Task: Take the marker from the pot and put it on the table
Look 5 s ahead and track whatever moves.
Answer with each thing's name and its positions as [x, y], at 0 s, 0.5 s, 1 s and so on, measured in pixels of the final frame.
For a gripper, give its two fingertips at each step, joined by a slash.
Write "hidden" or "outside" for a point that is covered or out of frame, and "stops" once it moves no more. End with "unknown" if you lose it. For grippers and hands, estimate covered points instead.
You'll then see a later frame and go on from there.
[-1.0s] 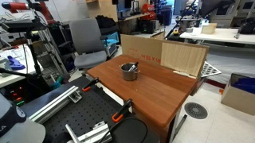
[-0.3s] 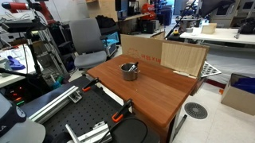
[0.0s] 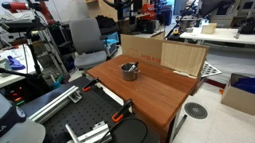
white marker with black cap: [132, 69] [132, 69] [132, 69] [132, 69] [132, 69] [132, 69] [132, 69] [133, 68] [130, 64] [123, 59] [114, 56]
gripper: [132, 24]/[121, 19] [134, 40]/[124, 34] [135, 51]/[126, 46] [138, 58]/[129, 54] [139, 64]/[131, 60] [140, 66]/[133, 64] [139, 66]/[137, 65] [139, 65]/[137, 64] [140, 59]/[138, 59] [134, 51]/[132, 50] [121, 49]/[119, 48]

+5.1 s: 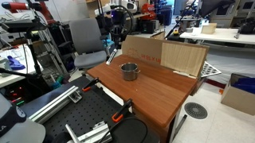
white marker with black cap: [112, 56] [112, 56] [115, 58] [117, 63] [119, 68] [121, 71] stops
gripper: [120, 49]/[117, 49] [120, 50]/[117, 49] [121, 53]/[119, 53] [124, 58]/[122, 58] [125, 65]/[123, 65] [127, 66]/[124, 66] [131, 64]/[122, 64] [131, 63]/[122, 64] [131, 56]/[122, 57] [128, 43]/[118, 45] [124, 40]/[114, 42]

